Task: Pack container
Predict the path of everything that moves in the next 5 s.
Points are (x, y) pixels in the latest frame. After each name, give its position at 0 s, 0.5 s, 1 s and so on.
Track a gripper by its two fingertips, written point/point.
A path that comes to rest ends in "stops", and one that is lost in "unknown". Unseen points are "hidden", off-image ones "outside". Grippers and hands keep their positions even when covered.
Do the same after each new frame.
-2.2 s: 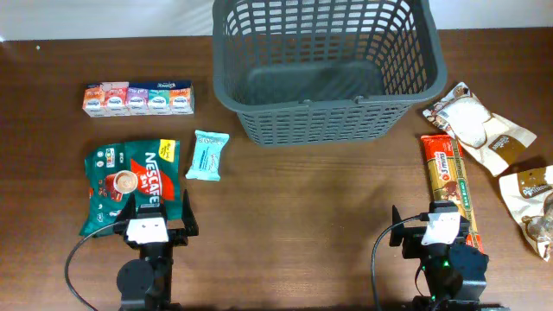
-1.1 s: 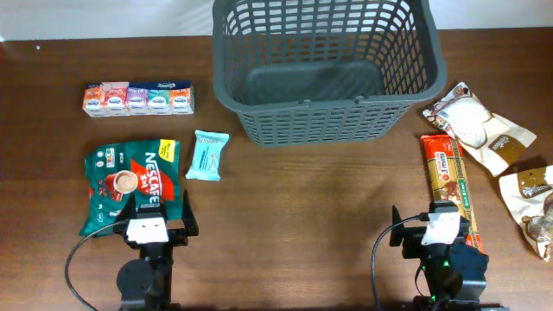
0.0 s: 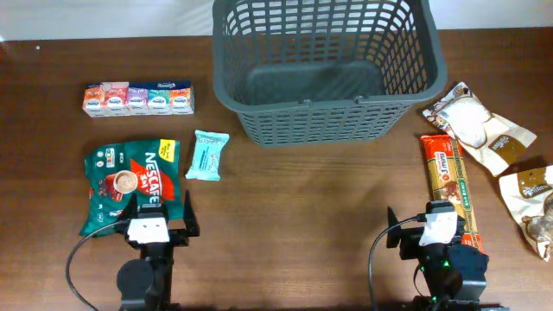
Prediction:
green Nescafe coffee bag: (133, 187) (133, 187) (133, 187) (133, 187) (133, 187) (133, 187) (133, 187) (134, 187) (140, 183) (143, 174) (132, 145)
robot's left gripper: (139, 195)/(186, 192) (111, 188)/(164, 180) (100, 115)/(157, 117) (125, 126)/(173, 129) (121, 152)/(167, 152) (70, 160)/(116, 154) (50, 184)/(97, 171) (83, 195)/(120, 186) (109, 194)/(137, 184) (124, 186)/(128, 184) (105, 151)/(111, 148)
robot's right gripper: (390, 208)/(434, 203) (399, 194)/(448, 184) (435, 141)/(495, 131) (470, 138)/(523, 149) (461, 138)/(508, 151) (453, 142)/(497, 155) stops

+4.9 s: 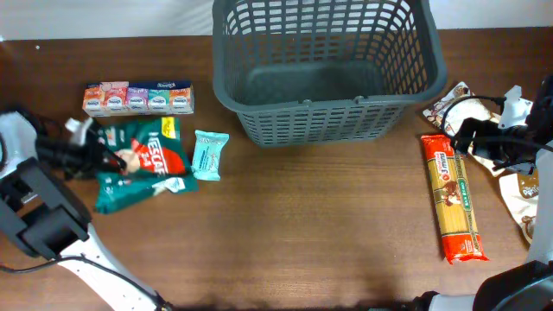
green Nescafe coffee bag: (143, 163) (87, 70) (164, 18) (290, 28) (336, 40) (322, 59) (291, 78) (287, 84) stops
robot's left gripper: (117, 165)/(122, 162) (55, 79)/(63, 77) outside outside/(272, 5) (306, 10)/(310, 20) (309, 25)/(317, 37) outside/(312, 14) outside (86, 47)/(129, 35) (120, 94)/(140, 67) (125, 96)/(138, 64)

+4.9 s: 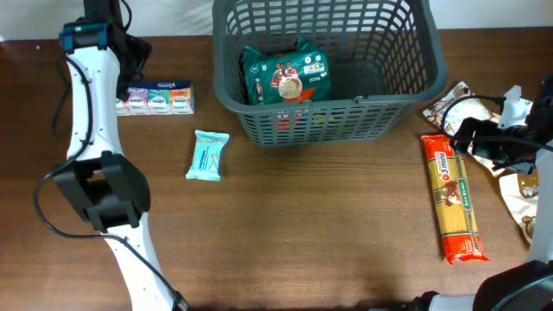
multicolour tissue multipack: (138, 98) (138, 98) (138, 98) (137, 98) (133, 78) (143, 39) (247, 26) (285, 33) (301, 44) (317, 54) (334, 95)
robot's left gripper: (126, 92)/(141, 61) (129, 109)/(140, 76) (137, 114)/(144, 81) (143, 106)/(145, 98) (135, 77)/(139, 71) outside outside (312, 13)/(315, 24) (311, 41)/(313, 50) (314, 50)/(316, 60) (304, 2)/(324, 46)

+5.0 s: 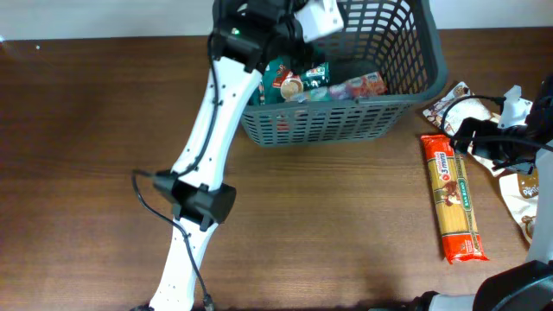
small light teal packet: hidden (207, 155) (207, 155) (207, 155) (207, 155) (207, 156) (205, 156) (204, 156) (177, 105) (176, 18) (242, 36)
robot's left gripper: (304, 2)/(324, 46) outside outside/(166, 16) (101, 104)/(151, 106) (171, 141)/(206, 143) (185, 151)/(218, 154) (186, 154)/(219, 160) (203, 157)/(211, 159) (165, 104)/(173, 102) outside (319, 44)/(321, 55)

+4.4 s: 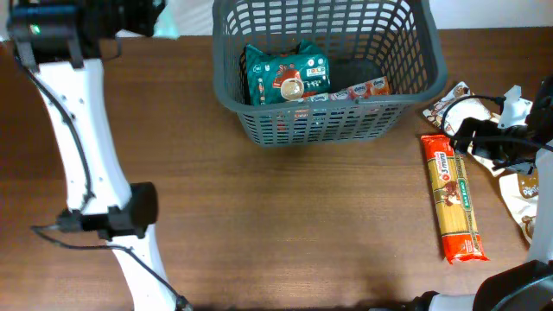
small light teal packet: (162, 15) (229, 32) (295, 50) (361, 67) (353, 74) stops
robot's left gripper: outside (302, 25)/(306, 36) (348, 64)/(348, 74) (351, 56)/(351, 75) (321, 0)/(340, 40) outside (24, 9)/(93, 11) (11, 61)/(72, 50) stops
robot's right gripper: (451, 142)/(494, 156) (451, 142)/(494, 156) (451, 142)/(494, 156) (451, 142)/(494, 156) (451, 142)/(494, 156) (451, 142)/(494, 156) (444, 125)/(482, 140) (445, 134)/(483, 151) (514, 155)/outside (539, 191)/outside (523, 215)/outside

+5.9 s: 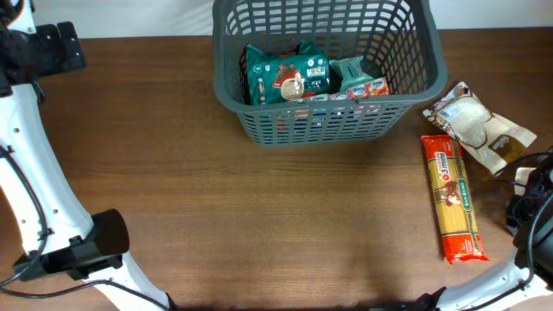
white and brown pouch: (538, 207) (540, 201) (542, 194) (543, 190) stops
robot's right gripper: (518, 237)/(541, 244) (513, 227)/(544, 240) (510, 215)/(539, 228) (520, 191)/(551, 206) (526, 186)/outside (524, 194)/(550, 212) (528, 193)/(549, 206) (533, 198)/(545, 206) (528, 194)/outside (537, 190)/outside (540, 201)/(546, 205)

